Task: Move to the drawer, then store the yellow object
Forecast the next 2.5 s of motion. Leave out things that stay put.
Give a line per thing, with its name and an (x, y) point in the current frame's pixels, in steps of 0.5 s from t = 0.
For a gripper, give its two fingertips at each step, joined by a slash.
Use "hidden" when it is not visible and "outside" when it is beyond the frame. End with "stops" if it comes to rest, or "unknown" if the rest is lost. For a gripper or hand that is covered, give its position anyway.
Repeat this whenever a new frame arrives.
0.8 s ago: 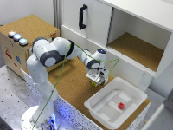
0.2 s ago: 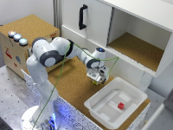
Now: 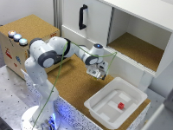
yellow cube: (95, 77) hidden (80, 50) hidden hidden hidden
gripper: (98, 75)/(95, 74) (93, 59)/(90, 58) (83, 49)/(79, 49) (72, 44)/(69, 44) (59, 42)/(57, 43) (52, 46)/(50, 48)

